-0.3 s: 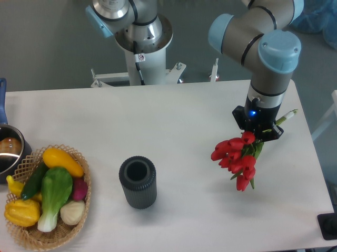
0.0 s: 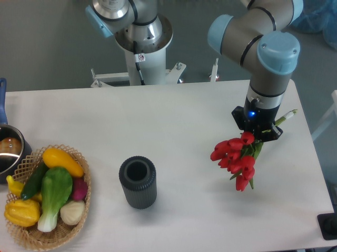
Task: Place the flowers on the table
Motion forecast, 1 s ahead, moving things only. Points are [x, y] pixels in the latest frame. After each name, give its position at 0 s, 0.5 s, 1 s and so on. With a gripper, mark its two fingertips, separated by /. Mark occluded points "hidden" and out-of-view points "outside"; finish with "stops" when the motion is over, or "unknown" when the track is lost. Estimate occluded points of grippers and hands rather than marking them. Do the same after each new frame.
red tulip bouquet: [243, 153] [234, 155] [212, 168]
black robot gripper: [254, 139]/[263, 144] [244, 143]/[253, 149] [219, 146]/[232, 156]

